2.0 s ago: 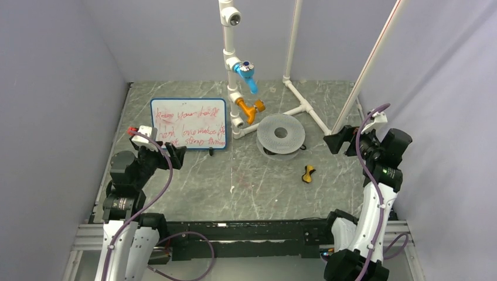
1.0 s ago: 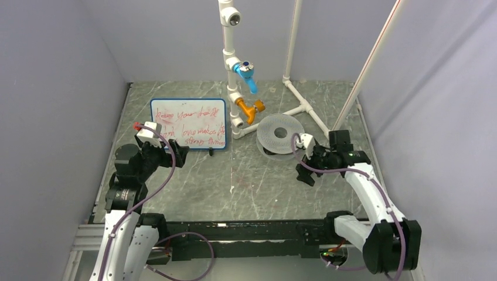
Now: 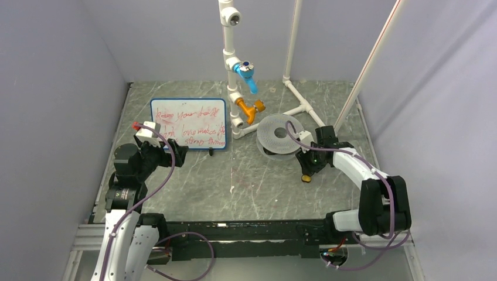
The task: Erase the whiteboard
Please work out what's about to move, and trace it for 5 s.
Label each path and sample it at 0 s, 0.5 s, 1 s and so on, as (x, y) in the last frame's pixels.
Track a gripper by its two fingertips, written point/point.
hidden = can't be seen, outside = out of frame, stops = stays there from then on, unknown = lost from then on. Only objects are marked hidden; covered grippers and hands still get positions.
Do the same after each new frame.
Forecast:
yellow and black eraser: (308, 174) (308, 175) (310, 175) hidden hidden hidden hidden (298, 179) (296, 179) (293, 177) (290, 173)
robot's left gripper: (166, 143)/(187, 147) (166, 143)/(187, 147) (166, 143)/(187, 147) (166, 143)/(187, 147) (166, 143)/(188, 147) (167, 143)/(188, 147) (168, 143)/(189, 148) (168, 143)/(189, 148) (168, 143)/(189, 148) (159, 140)/(178, 138) (147, 128)/(157, 120)
robot's right gripper: (303, 173)/(310, 167) (302, 174)/(305, 171) (305, 176)/(309, 172) (300, 175)/(300, 174) (293, 185)/(296, 172) (295, 183)/(301, 173) (294, 184)/(299, 176) (292, 181)/(296, 174) (295, 180)/(296, 178) (291, 175)/(291, 174) (289, 174)/(289, 173)

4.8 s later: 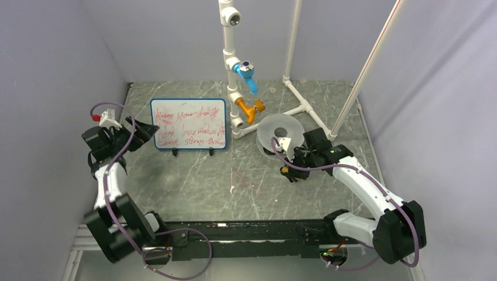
blue-framed whiteboard: (189, 124) (189, 124) (189, 124) (191, 121) (187, 117) (178, 105) (175, 108) (185, 135) (205, 158) (231, 173) (261, 185)
yellow and black eraser: (290, 173) (290, 172) (290, 173) (290, 173) (290, 173) (290, 173) (290, 172) (290, 172) (292, 170) (288, 167) (280, 164)
robot's left gripper: (146, 136)/(158, 127) (144, 120)/(155, 116) (159, 122)/(162, 120) (163, 119)/(164, 119) (161, 117)/(162, 117) (151, 103)/(151, 103) (149, 106)/(149, 106) (162, 132)/(162, 132) (181, 153)/(181, 153) (204, 162)/(204, 162) (238, 174)/(238, 174)
robot's right gripper: (289, 174)/(289, 173) (289, 173)/(289, 172) (289, 174)/(289, 174) (289, 174)/(289, 174) (289, 174)/(289, 174) (289, 174)/(289, 173) (289, 174)/(289, 173) (289, 175)/(289, 174) (292, 169)/(292, 169) (291, 168)/(291, 167) (282, 165)/(282, 164)

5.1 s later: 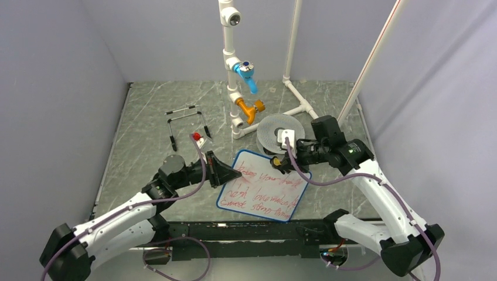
blue-framed whiteboard: (264, 186) (263, 172) (262, 159) (260, 162) (262, 163) stops
yellow and black eraser: (280, 164) hidden hidden (259, 156) (260, 152) (262, 150) (256, 161) (263, 154) (266, 151) (262, 156) (261, 156)
robot's left gripper: (241, 173)/(241, 173) (242, 159)/(242, 159) (240, 158)/(240, 158) (238, 162)/(238, 162) (239, 163)/(239, 163) (239, 164)/(239, 164) stops
robot's right gripper: (280, 166)/(280, 165) (266, 168)/(266, 167) (266, 154)/(266, 154) (267, 148)/(267, 147) (261, 154)/(261, 153) (259, 157)/(259, 156) (256, 167)/(256, 166) (262, 158)/(262, 158) (267, 152)/(267, 151) (266, 152)/(266, 151) (263, 156)/(263, 155)

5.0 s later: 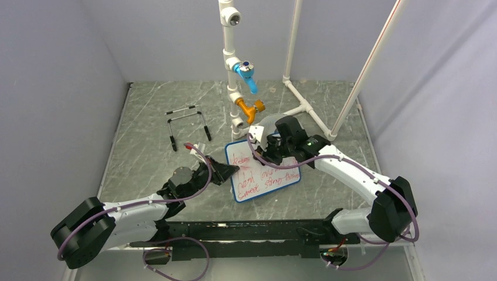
yellow and black eraser: (261, 156) (263, 152) (265, 148) (273, 141) (273, 145) (274, 149) (271, 156) (274, 154) (277, 152) stops
robot's right gripper: (261, 157)/(261, 157) (265, 151)/(265, 150) (273, 143)/(273, 142) (273, 141)/(273, 141) (266, 148)/(266, 147) (270, 153)/(271, 152) (270, 160)/(270, 159) (272, 159)/(273, 159) (275, 156)/(275, 156) (281, 149)/(281, 148) (280, 152)/(280, 151)

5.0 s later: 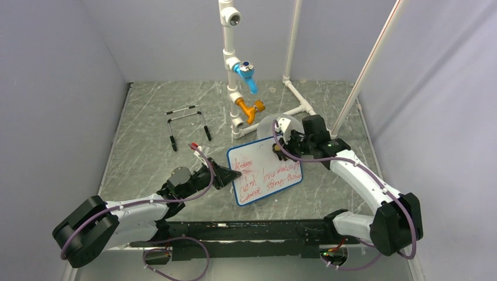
yellow and black eraser: (280, 151) (280, 151) (280, 152) (279, 154) (278, 156) (278, 156) (278, 154) (280, 156) (285, 153) (290, 148) (288, 148)
robot's right gripper: (279, 152)/(280, 151) (280, 152)/(280, 152) (276, 157)/(277, 157) (274, 162)/(274, 161) (277, 159)/(278, 158) (282, 151)/(283, 151) (287, 143)/(288, 143) (286, 149)/(287, 148) (282, 158)/(282, 157) (284, 150)/(284, 150) (289, 146)/(289, 146)

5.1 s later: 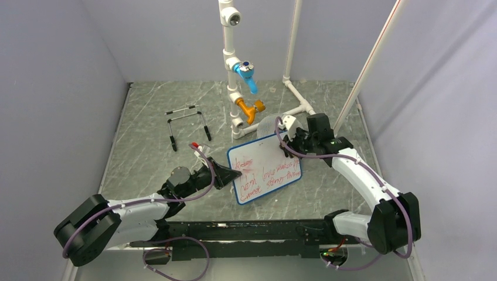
yellow and black eraser: (287, 148) (294, 146) (298, 147) (294, 149) (284, 149) (269, 154) (276, 154) (282, 154) (275, 153) (260, 152) (251, 151)
robot's right gripper: (286, 149)/(287, 148) (294, 145)/(294, 145) (297, 145)/(297, 144) (295, 147)/(295, 147) (274, 154)/(274, 153) (263, 155)/(264, 155) (292, 141)/(293, 140) (290, 152)/(290, 151) (297, 143)/(297, 142) (279, 152)/(279, 151) (254, 151)/(255, 150)

